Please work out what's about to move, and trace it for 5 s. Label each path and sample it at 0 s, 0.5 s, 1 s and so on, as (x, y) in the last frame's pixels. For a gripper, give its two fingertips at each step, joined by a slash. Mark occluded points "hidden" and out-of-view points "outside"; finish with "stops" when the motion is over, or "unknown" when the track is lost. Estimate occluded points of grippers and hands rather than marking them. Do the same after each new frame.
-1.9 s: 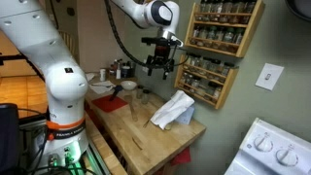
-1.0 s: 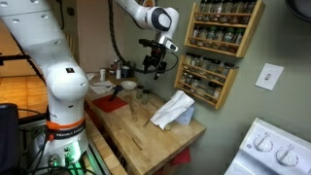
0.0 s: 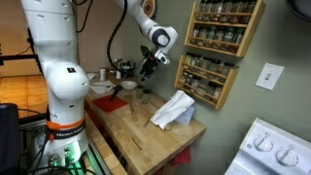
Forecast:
gripper: (142, 81)/(141, 75) (143, 84)/(145, 79) (142, 91)/(148, 86) (140, 94)/(148, 90) (140, 95)/(149, 91) (140, 96)/(149, 93) (141, 97)/(147, 95) (141, 98)/(146, 96) (142, 96)/(147, 95) (146, 95)/(150, 95) (148, 98)/(153, 97)

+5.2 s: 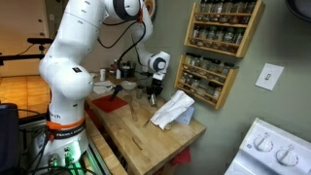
gripper: (149, 100)/(154, 99) (152, 102)/(157, 101) (152, 102)/(157, 101) (151, 102)/(158, 101) (152, 102)/(158, 101) (150, 95)/(159, 94) (143, 90)/(151, 89) (137, 90)/(146, 87) (134, 90)/(143, 88) (133, 91)/(141, 89) (134, 91)/(139, 91)

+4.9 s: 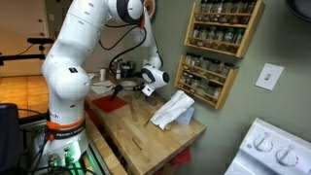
glass spice jar with green lid: (138, 92) (140, 95) (142, 97) (143, 100) (143, 104) stops
gripper: (133, 91)/(139, 90) (135, 92)/(140, 92) (139, 96)/(144, 95) (139, 101)/(145, 100) (139, 102)/(146, 101) (139, 102)/(146, 102) (143, 97)/(153, 96) (147, 96)/(156, 93) (148, 99)/(157, 96) (151, 104)/(159, 100) (152, 105)/(157, 103)

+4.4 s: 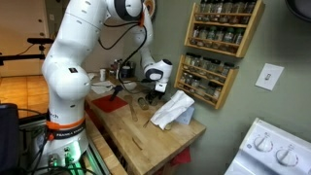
glass spice jar with black lid: (151, 100) (151, 99) (151, 98) (151, 97) (150, 94) (149, 90) (151, 93) (154, 95) (156, 95) (156, 96) (159, 95)
gripper: (151, 103)/(159, 99) (151, 105)/(158, 102) (152, 104)/(157, 102) (152, 101)/(157, 99) (150, 96)/(155, 95) (150, 92)/(155, 91) (152, 93)/(157, 93) (156, 95)/(161, 94) (159, 94)/(164, 93) (160, 94)/(164, 93) (162, 94)/(166, 92)

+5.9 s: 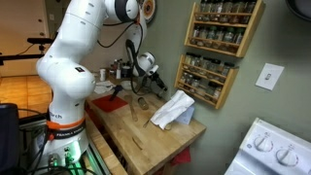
gripper: (167, 90)/(166, 88) (166, 91)/(164, 89) (164, 91)/(161, 89) (164, 92)/(160, 89) (163, 94)/(160, 91) (166, 91)/(160, 87) (169, 89)/(164, 84) (161, 99)/(158, 94) (158, 99)/(156, 94) (155, 102)/(156, 96) (147, 106)/(152, 99)

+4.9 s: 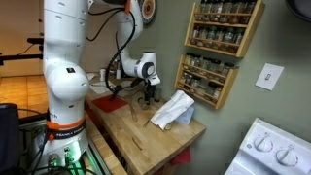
gripper: (149, 105)/(153, 98) (146, 105)/(152, 98) (141, 105)/(148, 99) (139, 105)/(147, 100) (138, 106)/(147, 102) (139, 109)/(149, 104) (139, 111)/(149, 106) (140, 110)/(148, 106) (140, 109)/(146, 106) (144, 104)/(149, 101) (147, 100)/(151, 97)

